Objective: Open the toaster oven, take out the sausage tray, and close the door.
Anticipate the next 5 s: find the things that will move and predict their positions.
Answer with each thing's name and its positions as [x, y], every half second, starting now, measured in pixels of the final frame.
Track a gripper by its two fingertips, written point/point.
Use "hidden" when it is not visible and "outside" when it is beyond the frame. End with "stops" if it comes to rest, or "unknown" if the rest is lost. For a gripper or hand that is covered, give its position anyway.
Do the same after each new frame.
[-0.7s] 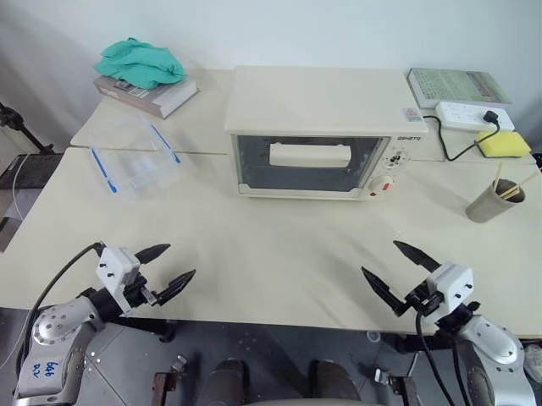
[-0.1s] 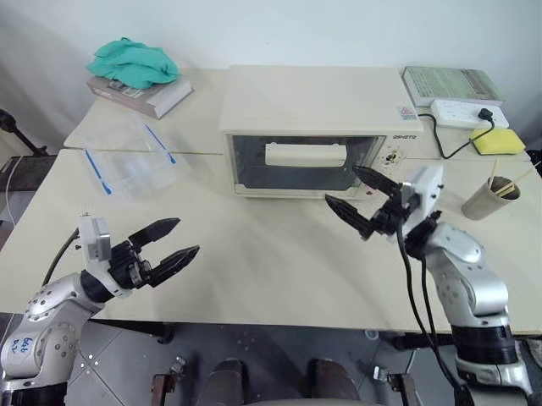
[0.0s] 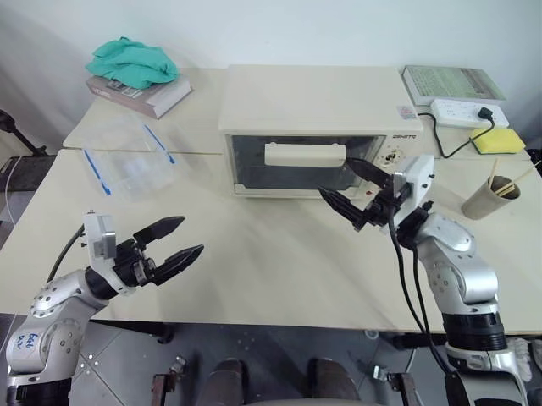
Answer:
toaster oven glass door: [302, 165] [300, 188] [299, 203] [299, 213] [297, 227] [293, 227] [290, 228] [288, 228] [287, 228] [290, 228] [292, 228]
metal baking tray: [296, 145] [296, 145] [295, 145] [296, 145] [297, 144] [292, 144] [289, 145] [286, 146] [286, 152] [290, 178] [289, 203]
red sausage: hidden hidden hidden hidden hidden hidden hidden hidden [305, 137] [313, 159] [308, 176]
left gripper: [185, 217]/[204, 245] [189, 197]/[206, 218] [215, 181]/[225, 193] [251, 192]/[253, 195] [249, 217]/[252, 221] [233, 216]/[243, 229] [221, 216]/[236, 235] [209, 216]/[230, 240] [209, 209]/[230, 235] [198, 205]/[220, 229] [219, 212]/[227, 225]
right gripper: [345, 158]/[318, 188] [340, 196]/[314, 232] [337, 220]/[311, 261] [371, 232]/[346, 272] [390, 223]/[364, 259] [323, 170]/[304, 205] [310, 164]/[300, 187] [297, 158]/[296, 169] [293, 165]/[295, 170] [300, 197]/[302, 203] [303, 220]/[305, 226]

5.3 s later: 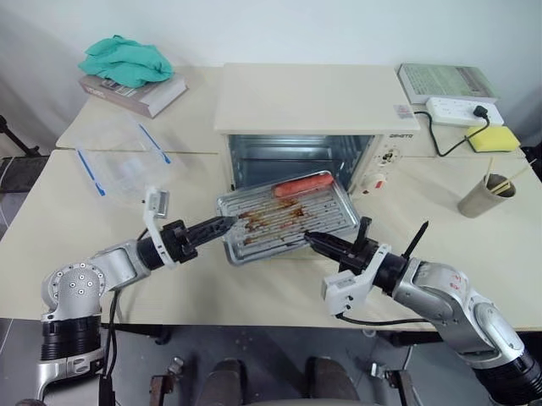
toaster oven glass door: [293, 228] [293, 228] [295, 228] [293, 228] [295, 228] [295, 228] [296, 227] [294, 227] [299, 168] [306, 165] [307, 165]
metal baking tray: [287, 217] [282, 219] [279, 222] [235, 226] [178, 245] [135, 252] [121, 250] [126, 245] [132, 244] [205, 259] [268, 255]
red sausage: [303, 184] [297, 186] [300, 196] [275, 229] [218, 237] [161, 231] [116, 220] [123, 217] [131, 212] [218, 227] [298, 257]
left gripper: [236, 217]/[235, 223] [246, 223]/[244, 228] [247, 233]/[245, 238] [211, 242]/[210, 247] [158, 269]/[159, 275] [122, 280]/[124, 285] [112, 280]/[115, 285] [116, 274]/[119, 279] [119, 271]/[121, 277] [179, 274]/[178, 280] [236, 262]/[234, 267]
right gripper: [304, 233]/[306, 238] [301, 233]/[302, 239] [298, 237]/[302, 248] [321, 238]/[320, 270] [360, 240]/[361, 251] [367, 229]/[368, 232] [356, 213]/[357, 216] [351, 241]/[352, 244] [355, 183]/[356, 186] [371, 201]/[372, 205] [420, 247]/[402, 280]

